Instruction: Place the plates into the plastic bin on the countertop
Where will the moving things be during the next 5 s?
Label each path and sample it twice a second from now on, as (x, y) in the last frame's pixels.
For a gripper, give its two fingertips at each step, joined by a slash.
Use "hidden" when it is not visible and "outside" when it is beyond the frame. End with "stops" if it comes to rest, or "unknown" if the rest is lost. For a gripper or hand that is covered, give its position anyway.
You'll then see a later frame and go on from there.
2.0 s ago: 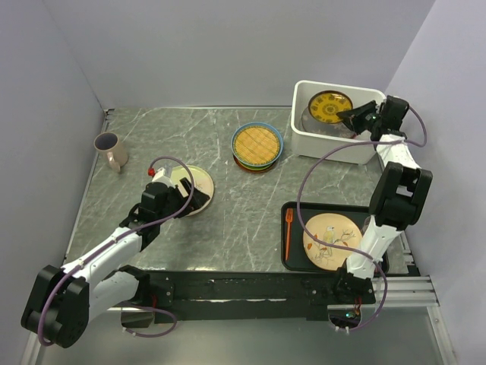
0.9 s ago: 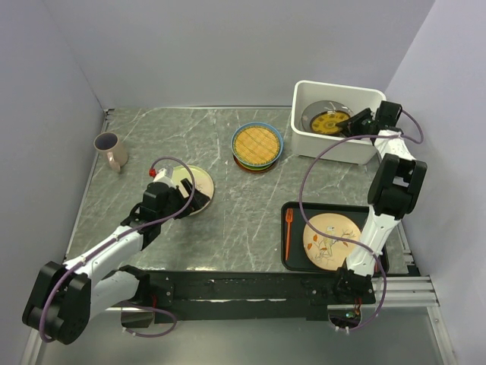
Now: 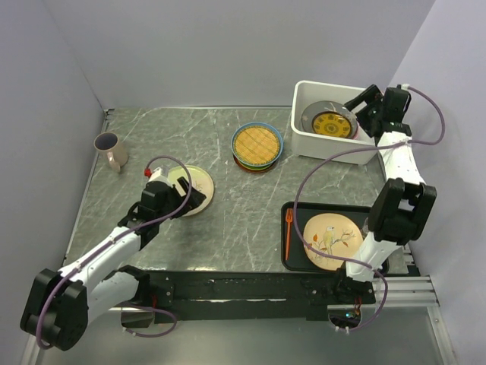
cream and green plate with sprig: (188, 190) (188, 190) (188, 190) (188, 190) (188, 190) (187, 191) (201, 195) (215, 199) stops
robot's left gripper: (187, 204)/(204, 195) (173, 205)/(191, 192) (164, 208)/(181, 193) (162, 211)/(179, 196) (163, 213)/(180, 198) (163, 211)/(180, 196) (164, 213)/(181, 199) (172, 215)/(185, 204) (186, 206)/(190, 204) (193, 200)/(193, 200) (190, 204)/(190, 204)
robot's right gripper: (346, 105)/(360, 123) (320, 109)/(336, 124) (273, 134)/(291, 143) (226, 173)/(241, 176) (209, 192)/(223, 192) (213, 189)/(213, 189) (225, 194)/(226, 194) (247, 199)/(247, 199) (247, 199)/(247, 199) (248, 198)/(252, 198) (244, 205)/(255, 206)

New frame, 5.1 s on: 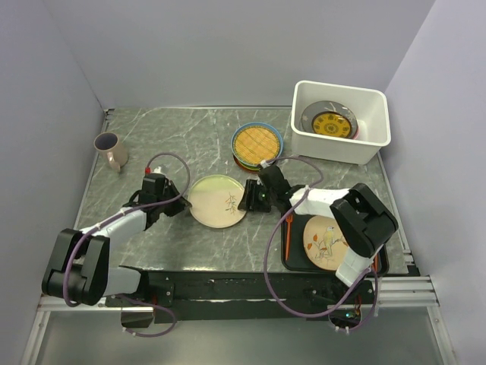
cream and green plate with sprig: (217, 201) (218, 204) (220, 205) (222, 207) (221, 206) (217, 206) (215, 206) (222, 204) (227, 200) (260, 158) (285, 120)
robot's left gripper: (190, 204)/(190, 204) (190, 209)/(190, 208) (193, 212)/(193, 212) (194, 213)/(194, 213) (193, 215)/(193, 215) (181, 212)/(191, 204) (168, 204)/(185, 192) (163, 204)/(182, 191) (162, 205)/(182, 191) (164, 207)/(184, 193) (166, 209)/(186, 196)
robot's right gripper: (239, 209)/(250, 210) (237, 229)/(245, 233) (233, 228)/(238, 235) (233, 226)/(236, 232) (235, 228)/(235, 229) (230, 226)/(231, 227) (231, 223)/(232, 224) (241, 220)/(242, 220) (246, 216)/(248, 217) (274, 180)/(275, 181) (297, 143)/(297, 144)

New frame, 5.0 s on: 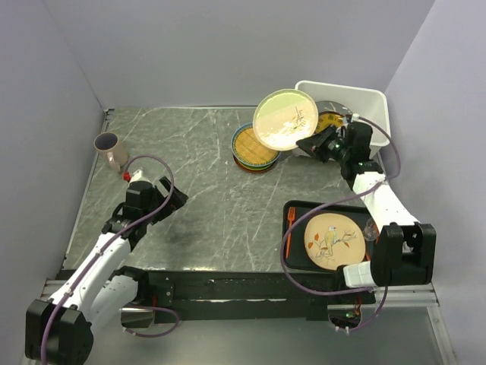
cream and green plate with sprig: (286, 119) (308, 111) (329, 104) (333, 105) (331, 110) (328, 116) stops
woven yellow plate: (257, 145) (257, 145) (257, 145) (257, 145) (257, 145) (257, 145) (257, 145) (257, 145) (257, 145) (257, 149) (253, 160)
blue plate: (257, 144) (257, 144) (257, 144) (257, 144) (257, 144) (257, 144) (257, 144) (257, 144) (257, 144) (258, 148) (255, 159)
robot's left gripper: (167, 210)/(186, 196) (171, 211)/(190, 198) (172, 212)/(191, 199) (172, 213)/(192, 201) (174, 214)/(193, 201) (176, 213)/(195, 200) (185, 198)/(204, 186) (205, 165)/(221, 157) (225, 153)/(236, 147) (239, 149)/(239, 148) (230, 163)/(231, 163)
robot's right gripper: (298, 142)/(299, 143) (326, 125)/(327, 127) (338, 122)/(338, 124) (339, 126)/(339, 127) (339, 120)/(340, 126) (343, 113)/(346, 126) (344, 121)/(346, 135) (322, 138)/(328, 151) (292, 171)/(301, 182) (285, 178)/(294, 187) (277, 186)/(287, 195)

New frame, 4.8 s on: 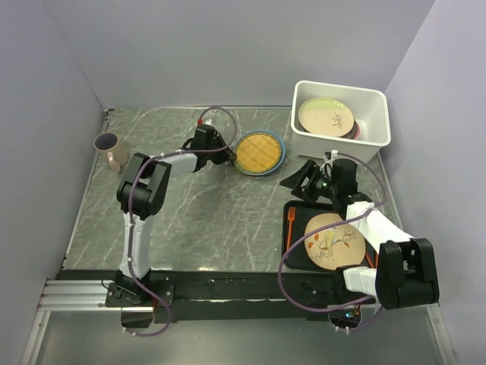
woven yellow plate: (257, 153) (248, 169) (246, 174) (245, 176) (244, 175) (242, 175) (242, 172) (243, 171) (244, 169) (262, 152) (293, 128)
blue plate: (259, 152) (251, 169) (248, 174) (247, 175) (246, 174) (244, 175) (243, 177) stops
robot's left gripper: (235, 157)/(235, 157) (225, 172)/(225, 172) (221, 179)/(222, 178) (221, 179)/(222, 178) (220, 178)/(220, 178) (219, 178)/(219, 178) (218, 182)/(218, 182) (211, 184)/(219, 180) (204, 177)/(222, 170) (200, 181)/(218, 174) (201, 186)/(219, 178)
robot's right gripper: (281, 182)/(291, 191) (270, 189)/(280, 196) (263, 166)/(273, 171) (259, 173)/(270, 177) (254, 173)/(267, 176) (256, 175)/(262, 179) (252, 180)/(253, 180) (254, 179)/(254, 179) (255, 176)/(255, 176) (271, 163)/(271, 163) (301, 137)/(301, 138)

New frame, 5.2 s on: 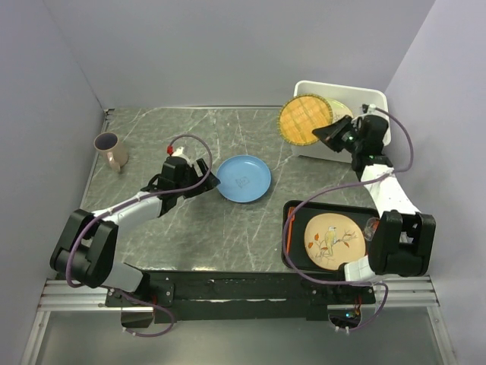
woven yellow plate: (305, 119) (312, 117) (318, 114) (325, 112) (323, 115) stops
blue plate: (243, 179) (245, 179) (247, 179) (249, 179) (251, 187) stops
robot's left gripper: (201, 188)/(219, 181) (207, 188)/(223, 182) (215, 189)/(225, 185) (223, 186)/(223, 185) (223, 184)/(223, 184) (221, 179)/(221, 179) (219, 177)/(219, 177) (217, 181)/(217, 181) (215, 181)/(215, 181) stops
robot's right gripper: (313, 131)/(314, 132) (328, 118)/(328, 118) (333, 122)/(334, 123) (333, 123)/(333, 124) (332, 118)/(334, 125) (334, 109)/(341, 126) (328, 122)/(337, 138) (284, 162)/(298, 173) (271, 182)/(284, 189) (268, 190)/(276, 195) (271, 193)/(271, 193)

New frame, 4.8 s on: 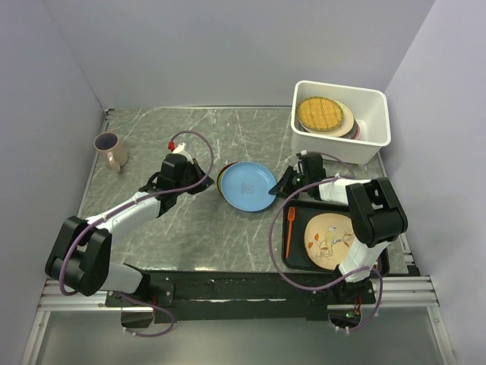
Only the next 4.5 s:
blue plate: (248, 186) (250, 185) (252, 174) (260, 155) (277, 129) (302, 109) (321, 102) (330, 94) (330, 101) (326, 108)
robot's left gripper: (213, 181)/(213, 181) (210, 181)/(213, 180) (202, 184)/(220, 177) (201, 186)/(220, 179) (202, 186)/(221, 178) (202, 188)/(222, 180) (203, 189)/(222, 182) (201, 190)/(222, 184) stops
robot's right gripper: (270, 193)/(271, 193) (272, 191)/(272, 192) (275, 180)/(276, 180) (284, 162)/(284, 162) (300, 138)/(300, 138) (322, 125)/(322, 125) (341, 116)/(341, 116) (348, 112)/(348, 112) (345, 121)/(346, 122) (341, 114)/(347, 125)

